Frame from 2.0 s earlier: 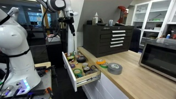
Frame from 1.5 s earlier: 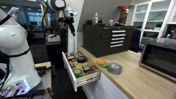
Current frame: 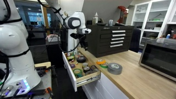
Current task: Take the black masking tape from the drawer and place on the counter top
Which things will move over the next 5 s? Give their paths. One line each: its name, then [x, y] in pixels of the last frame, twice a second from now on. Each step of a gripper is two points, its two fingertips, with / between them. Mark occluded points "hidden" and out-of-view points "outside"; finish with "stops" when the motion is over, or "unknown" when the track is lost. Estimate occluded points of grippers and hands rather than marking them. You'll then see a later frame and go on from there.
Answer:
gripper: [86, 50]/[83, 48] [86, 51]/[82, 48] [86, 56]/[82, 54] [88, 62]/[83, 59] [90, 63]/[84, 61] [91, 63]/[85, 61] [86, 62]/[80, 60] [83, 62]/[77, 61] [84, 64]/[78, 63] [85, 67]/[79, 66] [87, 68]/[81, 68]

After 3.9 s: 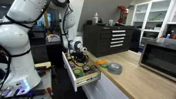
black tape roll: [87, 70] [87, 70] [87, 70] [87, 70] [87, 70] [85, 67] [83, 62] [84, 58] [88, 55] [92, 52] [101, 52]
gripper: [84, 63]/[77, 63] [85, 66]/[78, 66] [87, 68]/[80, 67] [87, 70]/[82, 69] [85, 70]/[83, 69] [83, 67]/[82, 67] [80, 62]/[80, 62] [79, 55]/[78, 55] [84, 53]/[83, 53] [90, 52]/[89, 52] [98, 52]/[98, 52]

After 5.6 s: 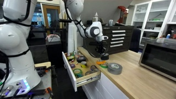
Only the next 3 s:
gripper: [102, 56]/[101, 56] [103, 57]/[102, 56] [106, 56]/[102, 56] [107, 55]/[100, 55] [106, 55]/[100, 55] [102, 53]/[95, 52] [91, 46]/[84, 45]

